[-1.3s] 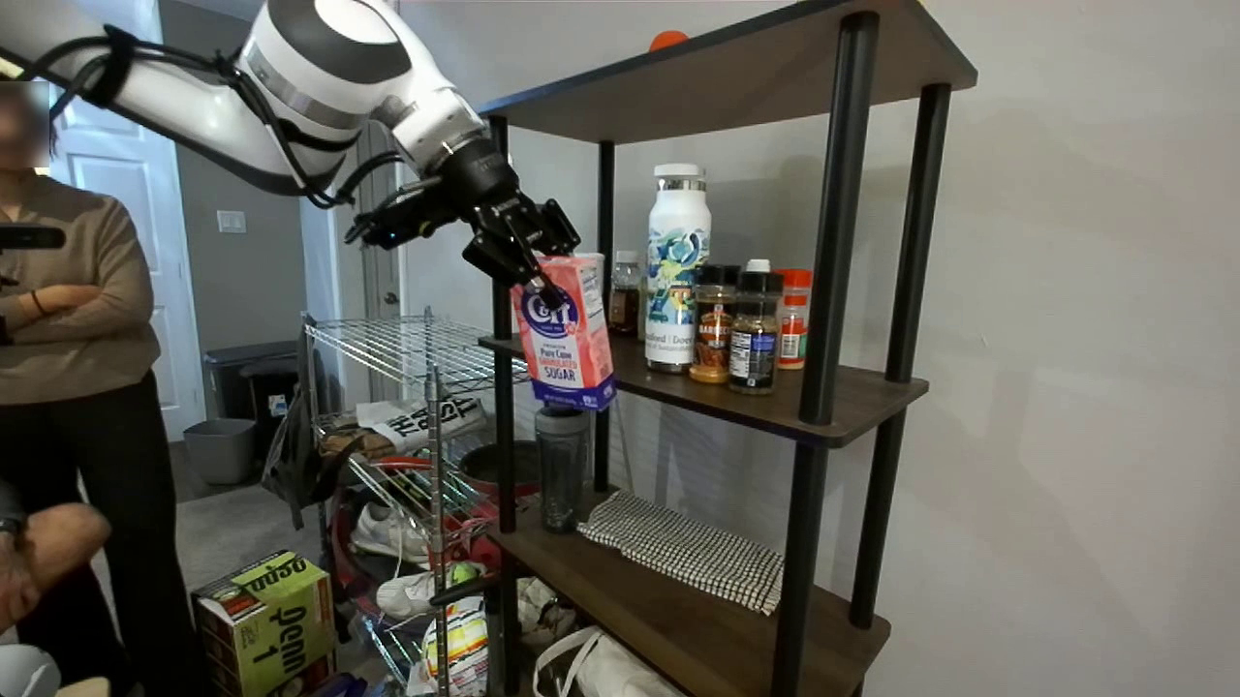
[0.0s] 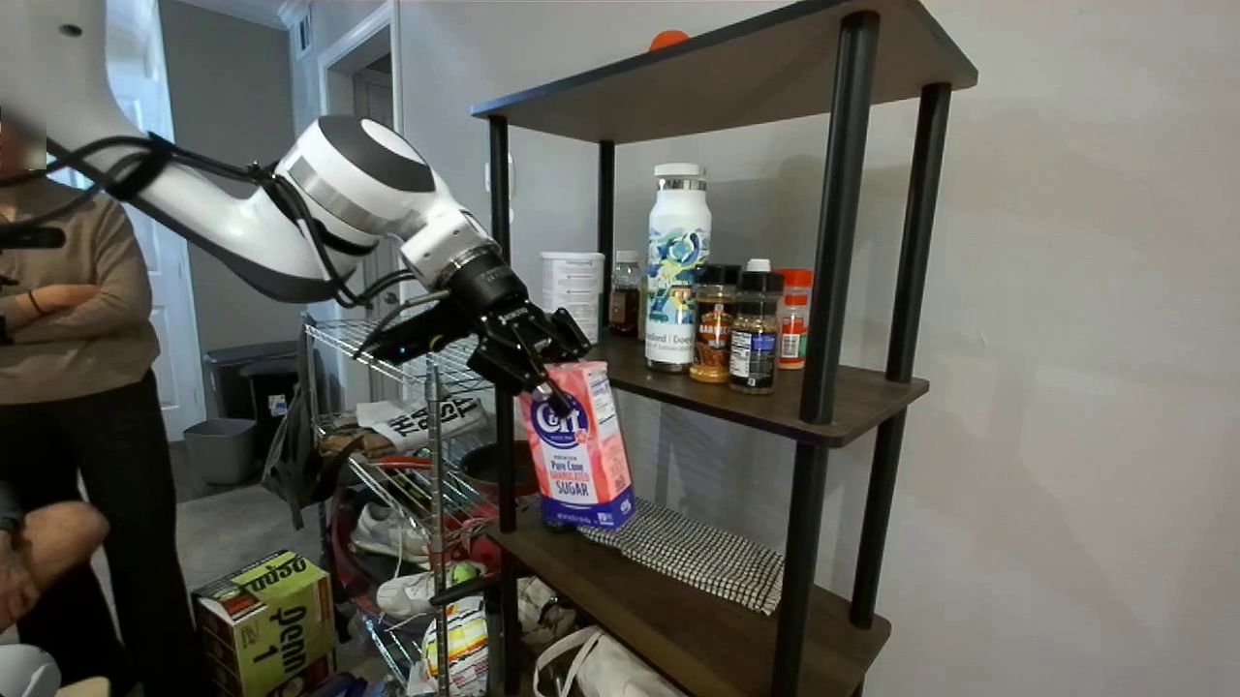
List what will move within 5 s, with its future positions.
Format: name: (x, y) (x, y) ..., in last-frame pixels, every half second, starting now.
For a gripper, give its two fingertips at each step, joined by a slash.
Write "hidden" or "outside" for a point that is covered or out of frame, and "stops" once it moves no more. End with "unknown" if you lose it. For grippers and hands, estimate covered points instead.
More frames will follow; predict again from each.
pink and blue sugar box: (577, 443) (592, 495) (611, 533) (631, 538) (638, 566) (647, 577) (656, 588) (669, 591) (688, 584) stops
gripper: (572, 410)/(591, 396) (587, 465)/(605, 451) (610, 504)/(628, 489) (632, 496)/(647, 480) (633, 550)/(649, 532) (633, 586)/(650, 566) (652, 575)/(668, 555) (669, 582)/(685, 561) (694, 563)/(709, 542) (692, 569)/(707, 549) (685, 581)/(700, 561)

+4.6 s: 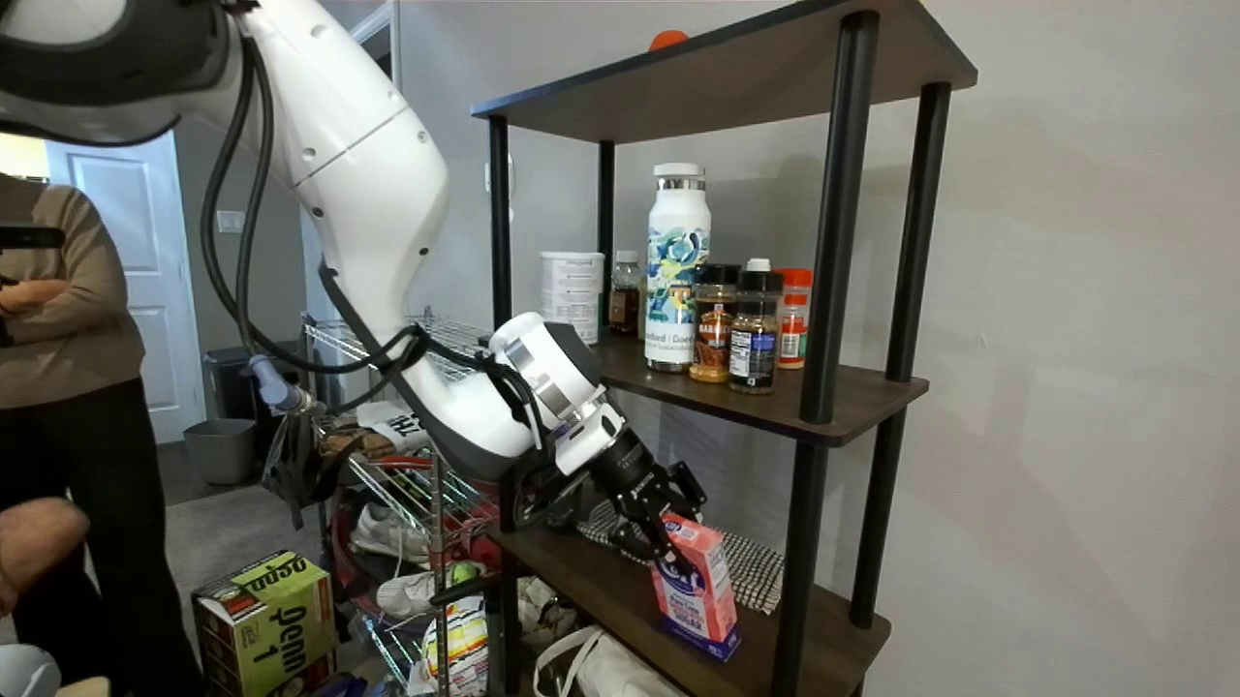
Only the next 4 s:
gripper: (692, 571)/(706, 550) (685, 581)/(700, 560) (681, 559)/(709, 519) (668, 547)/(707, 494) (647, 542)/(688, 489) (594, 602)/(643, 547) (532, 609)/(585, 551) (494, 551)/(552, 491) (472, 511)/(531, 450)

